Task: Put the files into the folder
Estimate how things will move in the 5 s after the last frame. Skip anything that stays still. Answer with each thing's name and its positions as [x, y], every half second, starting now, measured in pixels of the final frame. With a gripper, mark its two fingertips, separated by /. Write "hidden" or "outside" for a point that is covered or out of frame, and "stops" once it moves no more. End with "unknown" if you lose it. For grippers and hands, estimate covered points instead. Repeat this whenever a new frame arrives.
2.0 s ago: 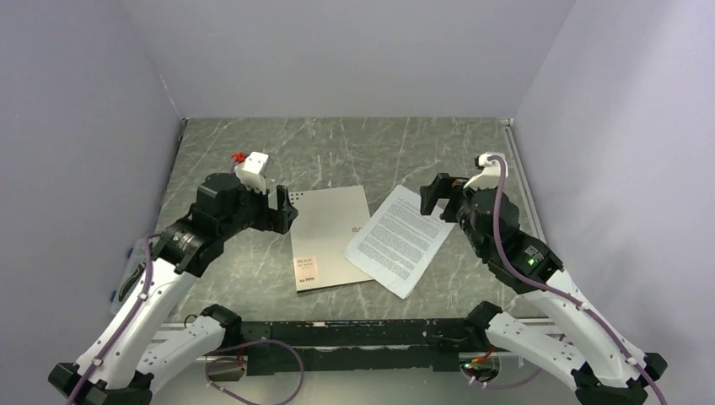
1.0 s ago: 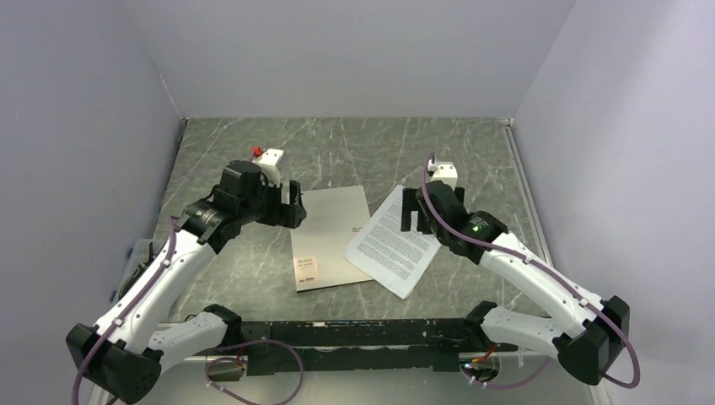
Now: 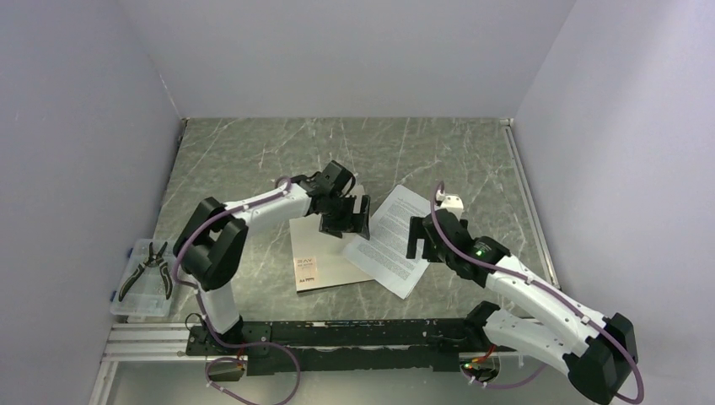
white printed paper sheets: [400, 242] [408, 240] [424, 238] [433, 238] [435, 238] [435, 238] [435, 238] [439, 238] [447, 238] [453, 237] [454, 237]
robot's left gripper: [342, 236]/[368, 237] [356, 242]/[380, 241] [384, 247]/[408, 246] [410, 249]/[433, 249] [389, 233]/[415, 238] [378, 220]/[404, 226] [378, 228]/[403, 234] [387, 237]/[411, 239] [406, 249]/[429, 250] [382, 226]/[408, 229] [309, 209]/[338, 209]
robot's right gripper: [410, 245]/[442, 247] [410, 248]/[441, 252] [419, 245]/[449, 253] [430, 243]/[459, 255] [432, 242]/[461, 255] [432, 242]/[461, 255] [431, 243]/[460, 255] [431, 242]/[460, 255] [432, 243]/[461, 255] [431, 240]/[460, 251] [393, 243]/[421, 245]

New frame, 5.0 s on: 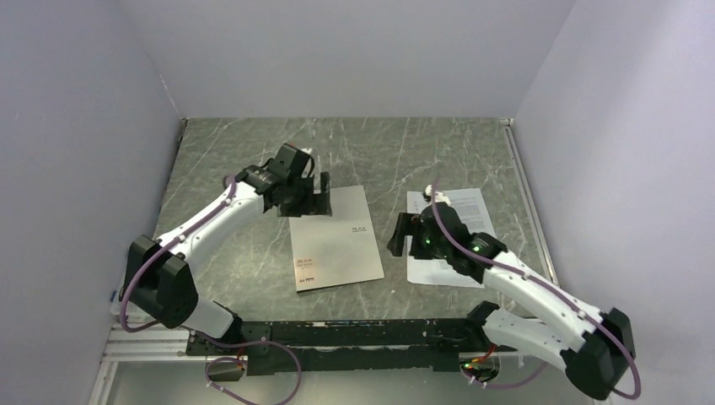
robot's left gripper: [301, 215]/[331, 213] [285, 244]/[311, 234] [293, 247]/[318, 237] [287, 247]/[313, 237] [288, 256]/[313, 245] [290, 254]/[315, 243] [291, 254]/[315, 243] [290, 254]/[315, 243] [290, 253]/[315, 243] [288, 253]/[313, 243] [285, 251]/[310, 242]
robot's right gripper: [389, 245]/[417, 246] [363, 246]/[389, 246] [353, 242]/[379, 243] [351, 242]/[377, 243] [347, 240]/[372, 241] [341, 236]/[363, 237] [352, 233]/[377, 235] [354, 241]/[381, 242] [348, 239]/[374, 241] [347, 244]/[371, 248] [345, 236]/[365, 242]

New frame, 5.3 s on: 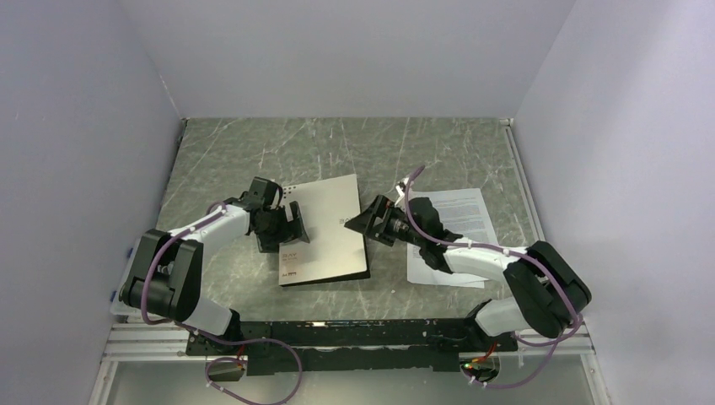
beige folder with black interior: [323, 232] [328, 227] [331, 231] [334, 235] [330, 234] [321, 230] [318, 231] [324, 234] [328, 237] [324, 244] [317, 245]
robot's left gripper: [283, 250]/[309, 241] [289, 251]/[313, 241] [303, 239]/[324, 231] [301, 239]/[323, 231] [291, 225]/[316, 216] [283, 182]/[311, 174] [283, 183]/[312, 175] [275, 194]/[300, 189] [275, 201]/[277, 201] [273, 205]/[273, 205] [267, 200]/[267, 200]
robot's right gripper: [344, 225]/[361, 232] [341, 211]/[347, 220] [335, 226]/[339, 235] [339, 226]/[348, 229] [344, 228]/[344, 228] [329, 217]/[329, 217] [310, 222]/[310, 221] [296, 225]/[296, 225] [287, 234]/[288, 233] [272, 239]/[300, 219] [316, 233]/[349, 217]

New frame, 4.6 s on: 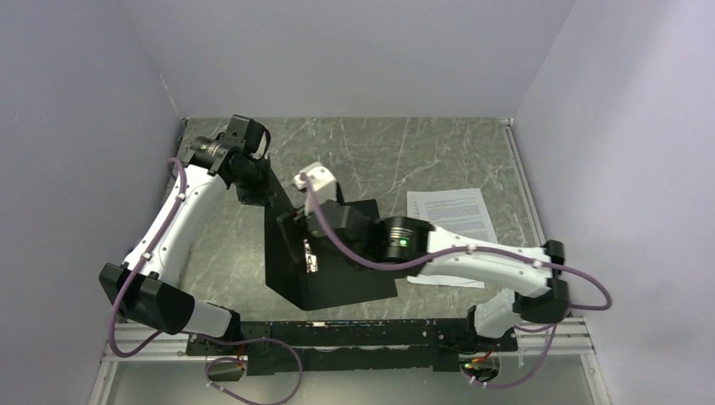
beige folder with black interior: [322, 246] [315, 245] [319, 232] [322, 229] [320, 237] stops
robot's left gripper: [271, 204]/[271, 204] [264, 199]/[264, 199] [252, 202]/[252, 202] [250, 208]/[251, 207] [224, 232]/[253, 217] [212, 226]/[244, 213] [215, 225]/[247, 211] [221, 225]/[252, 213] [232, 220]/[262, 209] [266, 250]/[290, 238] [272, 264]/[291, 253]
robot's right gripper: [286, 233]/[317, 213] [323, 239]/[355, 226] [318, 254]/[349, 243] [308, 257]/[338, 249] [307, 257]/[336, 249] [307, 258]/[336, 248] [306, 259]/[335, 249] [314, 257]/[344, 246] [322, 224]/[351, 216] [326, 232]/[335, 229] [329, 237]/[331, 236]

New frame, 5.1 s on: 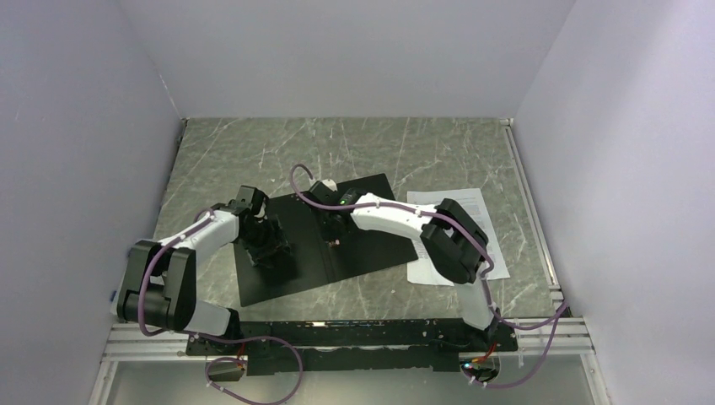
robot's right gripper: [329, 239]/[331, 239] [329, 241]/[331, 240] [331, 240]/[331, 239] [330, 240]/[331, 240] [331, 240]/[331, 240] [332, 239]/[332, 239] [332, 236]/[332, 236] [329, 224]/[329, 224] [342, 211]/[343, 211] [336, 233]/[336, 233] [327, 233]/[328, 233]

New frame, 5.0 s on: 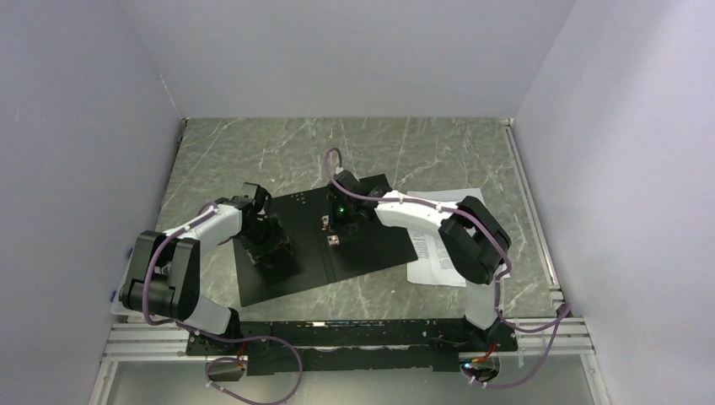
robot's left gripper: [272, 265]/[291, 254] [272, 266]/[291, 254] [272, 266]/[291, 254] [272, 265]/[293, 253] [269, 248]/[296, 235] [332, 225]/[360, 223] [384, 217]/[409, 217] [408, 212]/[430, 212] [418, 216]/[438, 214] stops
robot's right gripper: [327, 233]/[328, 233] [321, 217]/[322, 217] [316, 202]/[316, 202] [334, 188]/[340, 189] [387, 214]/[412, 215] [431, 220]/[464, 230] [468, 218]/[496, 237] [477, 214]/[502, 237] [485, 214]/[507, 238] [489, 223]/[509, 247] [483, 222]/[502, 246]

